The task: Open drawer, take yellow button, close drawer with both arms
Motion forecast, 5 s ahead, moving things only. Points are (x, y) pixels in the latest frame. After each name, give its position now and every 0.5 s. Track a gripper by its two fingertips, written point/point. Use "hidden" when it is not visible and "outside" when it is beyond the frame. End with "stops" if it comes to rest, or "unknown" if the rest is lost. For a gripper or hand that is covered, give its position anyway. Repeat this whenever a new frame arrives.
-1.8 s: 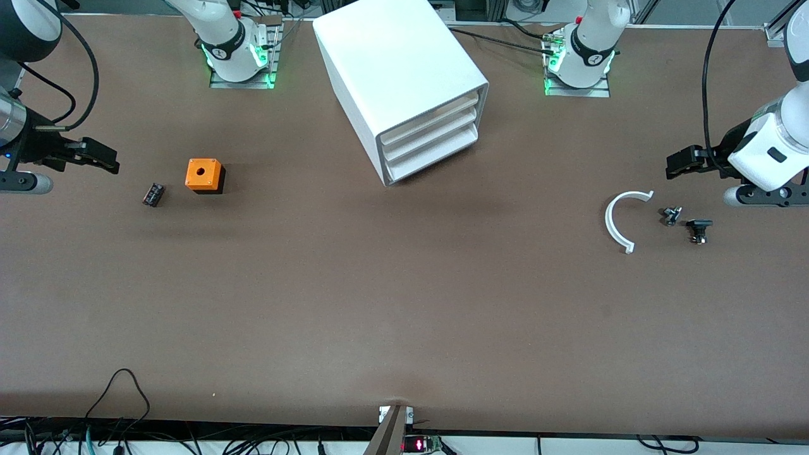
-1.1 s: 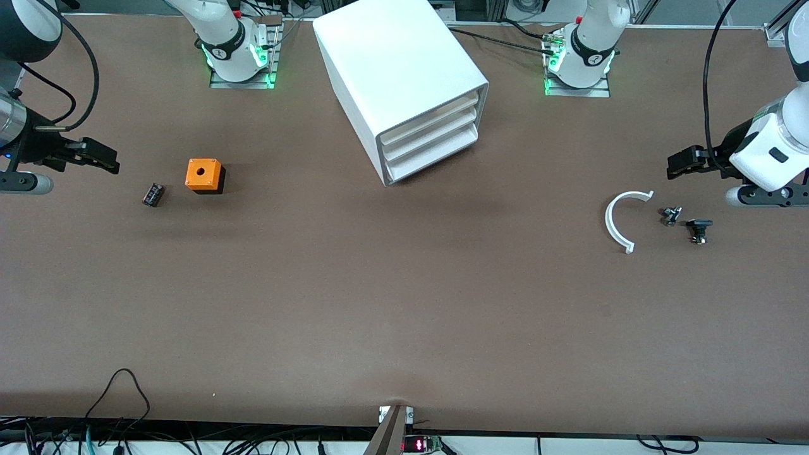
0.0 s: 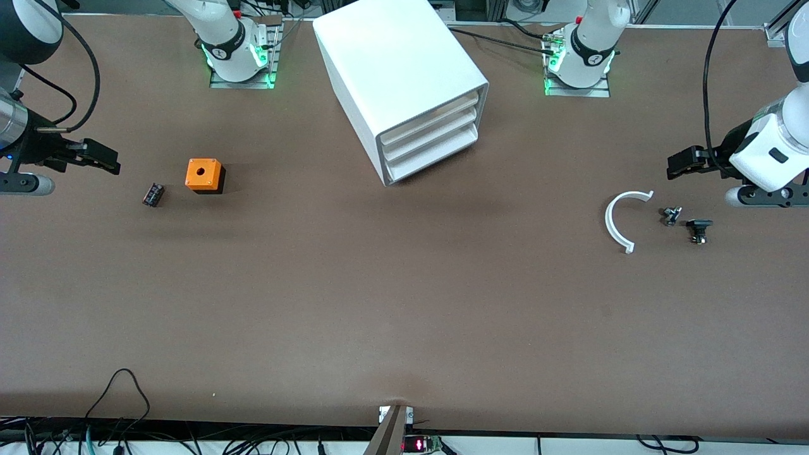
robot's left gripper: (670, 175)/(719, 174) (669, 175)/(719, 174) (662, 174)/(712, 175) (643, 180)/(692, 183) (566, 173)/(607, 183) (491, 137)/(520, 147) (473, 136)/(495, 142) (458, 124)/(479, 129) (443, 114)/(464, 119) (449, 116)/(452, 117) (445, 117)/(456, 119)
robot's right gripper: (67, 168)/(116, 170) (67, 168)/(116, 170) (100, 173)/(149, 170) (173, 165)/(223, 152) (164, 167)/(214, 155) (164, 167)/(215, 155) (164, 167)/(215, 155) (164, 167)/(215, 155) (164, 169)/(214, 157) (171, 177)/(220, 164) (190, 181)/(236, 165)

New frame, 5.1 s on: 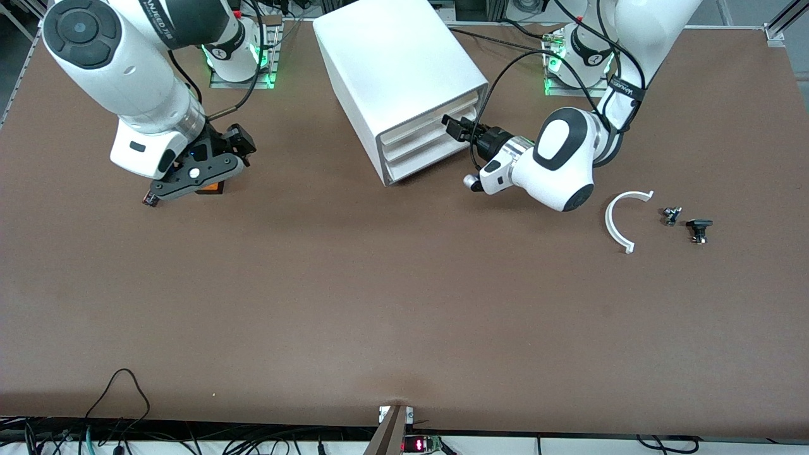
white drawer: (418, 96) (418, 96) (425, 110) (434, 126) (440, 135) stops
yellow button with black body: hidden hidden (431, 129) (438, 139) (445, 149) stops
robot's left gripper: (443, 118)/(460, 120) (441, 108)/(458, 110) (445, 114)/(455, 115) (465, 151)/(474, 151) (483, 177)/(507, 179) (554, 209)/(594, 219) (635, 186)/(683, 190) (667, 181)/(716, 178) stops
robot's right gripper: (198, 180)/(244, 163) (204, 180)/(250, 163) (205, 181)/(250, 164) (217, 184)/(263, 165) (291, 177)/(330, 150) (377, 161)/(400, 123) (417, 166)/(424, 128) (433, 167)/(434, 131) (439, 170)/(437, 135) (441, 172)/(438, 144) (441, 167)/(439, 153)

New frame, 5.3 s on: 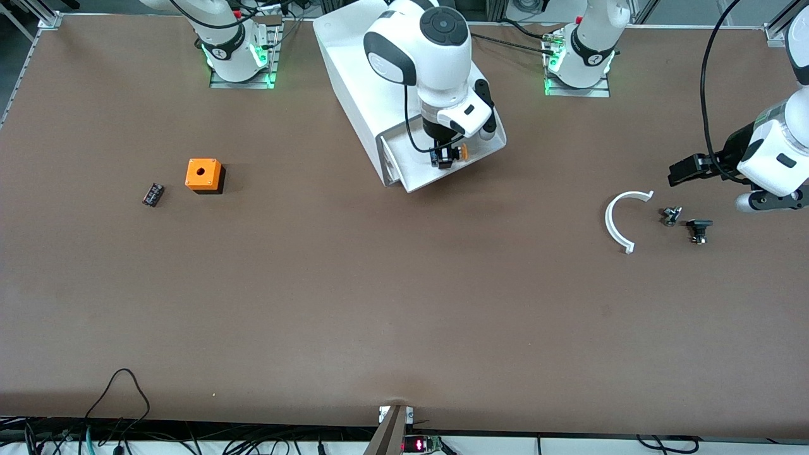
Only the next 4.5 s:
white drawer: (440, 135) (440, 135) (440, 135) (440, 135) (438, 133) (429, 116) (419, 98) stops
yellow button with black body: (449, 154) (442, 144) (360, 197) (313, 227) hidden (230, 247) (219, 245) (223, 246) stops
robot's left gripper: (671, 182)/(719, 176) (654, 186)/(702, 182) (569, 209)/(611, 200) (501, 204)/(536, 190) (469, 182)/(502, 167) (443, 157)/(474, 141) (430, 142)/(460, 125) (439, 154)/(469, 135) (529, 207)/(565, 192) (636, 184)/(679, 171)
robot's right gripper: (442, 167)/(441, 152) (430, 159)/(431, 143) (352, 206)/(363, 191) (266, 231)/(284, 225) (229, 241)/(246, 239) (222, 240)/(237, 237) (209, 240)/(224, 236) (210, 239)/(226, 235) (194, 239)/(229, 231) (180, 232)/(216, 226)

